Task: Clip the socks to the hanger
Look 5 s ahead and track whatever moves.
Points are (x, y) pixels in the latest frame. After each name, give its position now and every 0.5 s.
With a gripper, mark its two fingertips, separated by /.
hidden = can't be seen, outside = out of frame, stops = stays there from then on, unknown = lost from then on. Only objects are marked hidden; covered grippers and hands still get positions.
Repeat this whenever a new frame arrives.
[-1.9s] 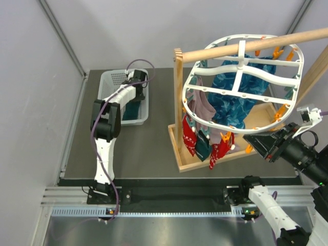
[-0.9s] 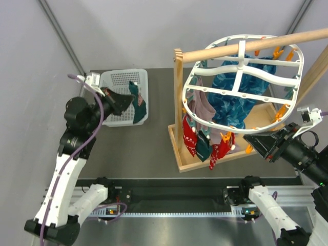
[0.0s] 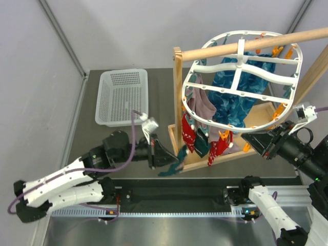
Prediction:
dark green Christmas sock: (175, 162) (218, 174) (228, 164) (230, 164) (233, 162) (236, 159) (238, 157) (241, 154) (240, 155) (236, 161) (242, 158)
orange clothes peg: (249, 142) (250, 143) (250, 143) (250, 143) (250, 143) (250, 144) (250, 144) (251, 144) (252, 144) (255, 145) (252, 145)
robot's left gripper: (178, 159)/(178, 159) (221, 174)/(221, 174) (230, 163)/(230, 163) (234, 161)/(234, 161) (243, 169)/(243, 169) (237, 159)/(237, 159) (239, 159)/(239, 159) (241, 156)/(241, 156) (239, 157)/(239, 157) (233, 161)/(233, 161) (240, 161)/(240, 161)
robot's right gripper: (243, 131)/(244, 130) (244, 131)/(245, 131) (244, 132)/(245, 131) (244, 132)/(245, 131) (245, 132)/(246, 132) (245, 132)/(246, 132) (245, 132)/(246, 132) (245, 133)/(246, 133) (246, 133)/(247, 132) (251, 131)/(252, 131) (247, 131)/(248, 131)

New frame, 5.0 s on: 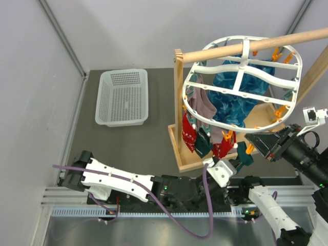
dark green Christmas sock: (242, 157) (246, 158) (246, 157) (245, 157) (245, 158) (248, 157) (255, 152) (256, 147) (249, 142) (252, 136) (265, 132)
white round clip hanger: (242, 83) (242, 84) (243, 84) (243, 85) (243, 87) (244, 88) (246, 89) (246, 85) (243, 76) (243, 72) (244, 77)
orange clothes peg: (252, 145) (252, 146) (252, 146) (253, 145) (256, 143) (261, 140) (268, 137) (265, 135) (252, 133) (256, 128) (277, 122)
red patterned Christmas sock: (189, 133) (190, 136) (190, 136) (191, 137) (194, 140) (197, 142) (200, 142) (200, 141) (197, 138) (201, 137) (210, 137)
dark green Christmas sock: (203, 143) (204, 147) (204, 146) (205, 146) (209, 148) (213, 150) (217, 151) (217, 149) (213, 146) (220, 140) (233, 132)
red patterned Christmas sock: (223, 147) (223, 148) (224, 147) (226, 147) (229, 148) (233, 149) (237, 151) (237, 150) (232, 145) (236, 138) (249, 130)
blue patterned cloth: (238, 91) (238, 91) (238, 92) (238, 92) (236, 94) (235, 95) (234, 95) (233, 92) (233, 84) (227, 82) (217, 87)
mauve cloth: (207, 113) (207, 113) (207, 113) (207, 114) (206, 116) (206, 118) (205, 120) (203, 118) (200, 111) (199, 112) (200, 121)
robot's left gripper: (240, 161)/(240, 161) (244, 161)/(244, 161) (245, 160)/(245, 160) (243, 155)/(245, 157) (242, 154)/(249, 161) (238, 151)/(250, 164) (229, 151)/(240, 165) (202, 149)/(211, 162) (191, 153)/(199, 163) (189, 154)/(198, 163) (179, 155)/(188, 162)
robot's right gripper: (247, 131)/(248, 131) (247, 132)/(248, 132) (247, 133)/(248, 133) (247, 133)/(249, 133) (245, 134)/(250, 133) (244, 139)/(260, 136) (259, 141)/(280, 137) (246, 181)/(255, 155) (227, 167)/(229, 151) (214, 159)/(222, 148) (209, 155)/(217, 143)

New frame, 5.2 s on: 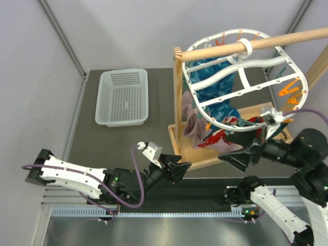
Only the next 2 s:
dark green Christmas sock: (270, 130) (277, 135) (269, 137) (274, 138) (286, 134)
white round clip hanger: (244, 79) (248, 89) (243, 89) (245, 86) (248, 86)
orange clothes peg: (286, 120) (288, 121) (281, 125) (285, 125) (294, 121)
red patterned Christmas sock: (214, 137) (216, 140) (209, 140) (215, 147) (228, 152)
dark green Christmas sock: (238, 129) (238, 135) (230, 139) (236, 146) (249, 151)
red patterned Christmas sock: (254, 127) (258, 137) (249, 141) (254, 147) (268, 146)
mauve cloth: (201, 125) (198, 125) (193, 121) (195, 123) (200, 128)
robot's left gripper: (181, 156)/(190, 163) (188, 155)/(197, 163) (189, 154)/(199, 162) stops
robot's right gripper: (218, 153)/(223, 137) (235, 178)/(224, 152) (232, 173)/(218, 150) (227, 182)/(226, 163) (247, 192)/(249, 170)

